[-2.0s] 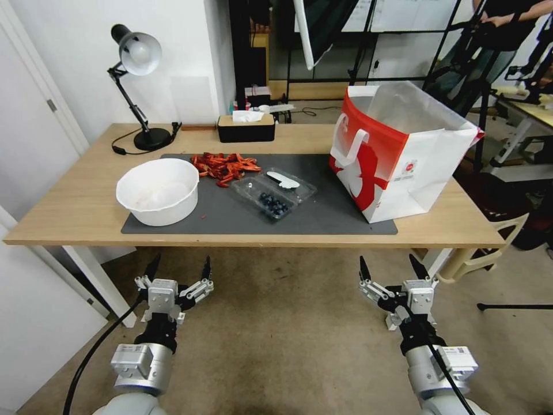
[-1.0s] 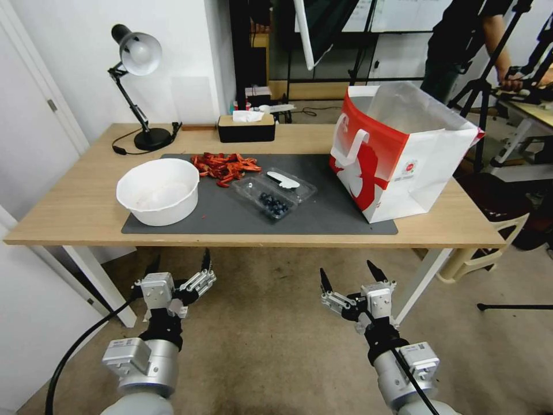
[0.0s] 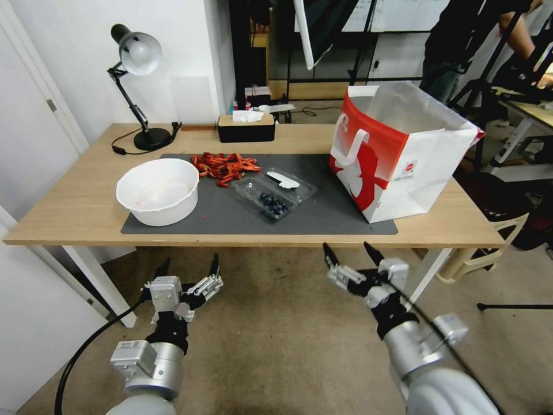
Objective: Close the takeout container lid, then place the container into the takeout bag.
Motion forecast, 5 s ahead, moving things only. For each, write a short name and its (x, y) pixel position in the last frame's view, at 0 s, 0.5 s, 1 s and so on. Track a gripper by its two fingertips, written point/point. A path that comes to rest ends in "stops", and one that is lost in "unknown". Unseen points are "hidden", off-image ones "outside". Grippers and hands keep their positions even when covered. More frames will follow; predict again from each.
clear plastic blueberry container: (274, 194) (274, 194) (274, 194) (274, 194) (274, 194) (273, 194) (272, 194) (269, 196) (264, 199) (259, 202) (254, 205)
robot's left gripper: (169, 258)/(215, 253) (175, 259)/(220, 256) (173, 265)/(216, 261) (173, 269)/(216, 265) (172, 270)/(215, 265) (170, 269)/(213, 264) (168, 269)/(212, 264) (171, 271)/(215, 266) (172, 273)/(215, 268) stops
robot's right gripper: (364, 250)/(322, 254) (349, 225)/(322, 218) (322, 208)/(303, 193) (304, 204)/(283, 192) (299, 205)/(276, 194) (294, 206)/(270, 196) (286, 203)/(262, 195) (280, 204)/(255, 198) (275, 211)/(249, 206) (262, 218)/(233, 212) (247, 227)/(216, 221)

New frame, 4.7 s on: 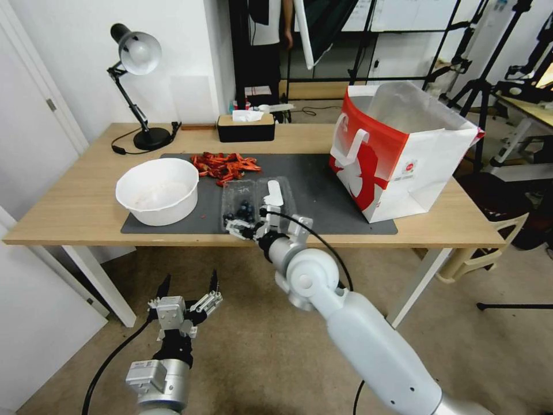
robot's right gripper: (255, 222)/(225, 217) (246, 229)/(215, 223) (257, 235)/(227, 228) (280, 239)/(249, 233) (358, 234)/(317, 240) (357, 262)/(317, 267) (355, 261)/(315, 266) (309, 255)/(277, 255) (266, 237)/(247, 221) (250, 234)/(234, 211) (250, 236)/(234, 213)

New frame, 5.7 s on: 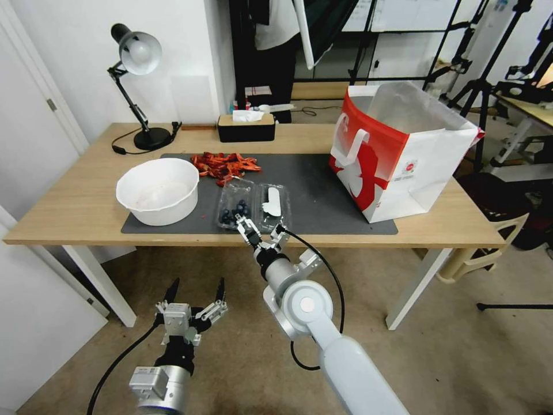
clear plastic blueberry container: (253, 207) (253, 207) (254, 206) (253, 204) (248, 201) (238, 200) (235, 202) stops
robot's left gripper: (180, 279)/(223, 278) (182, 280)/(224, 279) (181, 280)/(224, 279) (182, 280)/(224, 280) (181, 281)/(223, 280) (183, 284)/(226, 282) (184, 285)/(227, 284) (185, 284)/(227, 283) (183, 277)/(224, 274) (176, 254)/(207, 237) (200, 229)/(221, 207)
robot's right gripper: (248, 235)/(234, 212) (251, 232)/(238, 209) (259, 226)/(246, 202) (275, 215)/(259, 193) (278, 198)/(255, 182) (247, 189)/(221, 184) (229, 200)/(206, 186) (233, 203)/(215, 189) (235, 205)/(228, 201) (237, 210)/(236, 210) (242, 210)/(242, 210)

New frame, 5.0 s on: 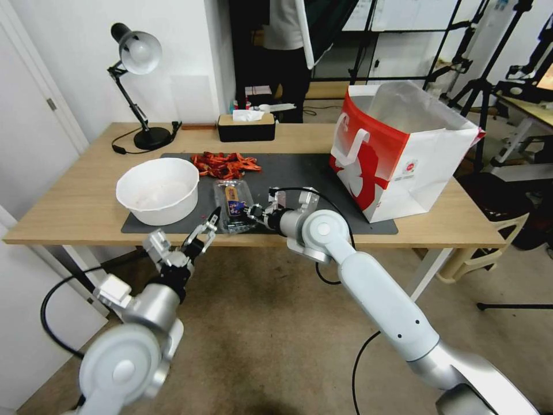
robot's left gripper: (200, 229)/(221, 207) (200, 222)/(221, 203) (204, 213)/(224, 195) (205, 213)/(227, 197) (207, 214)/(230, 198) (214, 213)/(236, 197) (223, 211)/(240, 199) (228, 207)/(232, 203) (229, 205)/(229, 205) (230, 205)/(230, 205) (232, 202)/(232, 201)
robot's right gripper: (242, 210)/(242, 210) (243, 209)/(242, 209) (243, 211)/(243, 211) (243, 211)/(243, 211) (242, 213)/(242, 213) (242, 213)/(242, 213) (242, 213)/(242, 213) (241, 214)/(241, 214) (241, 215)/(241, 215) (261, 205)/(261, 205) (320, 212)/(307, 215)

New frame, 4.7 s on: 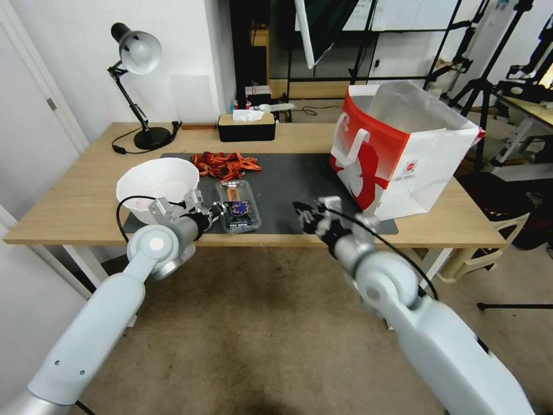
clear plastic blueberry container: (239, 206) (239, 202) (238, 194) (252, 132) (307, 95) (373, 65) (424, 54) (442, 64) hidden hidden hidden
robot's left gripper: (231, 204)/(231, 204) (225, 200)/(225, 200) (230, 189)/(230, 189) (242, 126)/(242, 126) (309, 51)/(309, 51) (368, 44)/(368, 44) (425, 42)/(426, 42) (424, 55)/(444, 60) (369, 68)/(408, 80) (281, 116)/(319, 125) (209, 177)/(246, 182)
robot's right gripper: (294, 203)/(293, 203) (326, 221)/(303, 226) (343, 249)/(304, 254) (342, 259)/(304, 264) (339, 260)/(300, 266) (336, 266)/(298, 273) (338, 262)/(299, 269) (337, 262)/(298, 269) (338, 263)/(299, 269) (341, 263)/(302, 269) (348, 257)/(308, 263)

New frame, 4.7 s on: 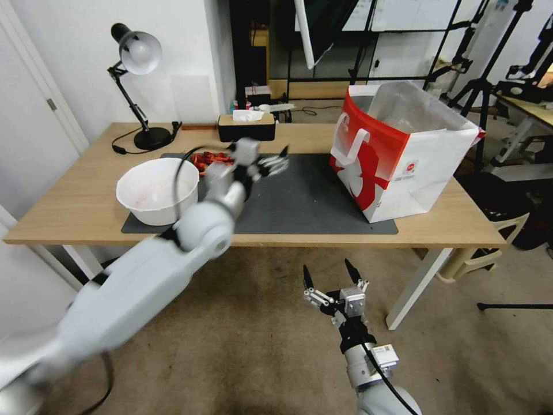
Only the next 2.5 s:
robot's left gripper: (252, 136)/(290, 144) (196, 208)/(234, 212) (168, 251)/(209, 250) (167, 258)/(207, 256) stops
robot's right gripper: (344, 261)/(304, 267) (353, 255)/(312, 261) (370, 248)/(329, 251) (372, 251)/(332, 253) stops

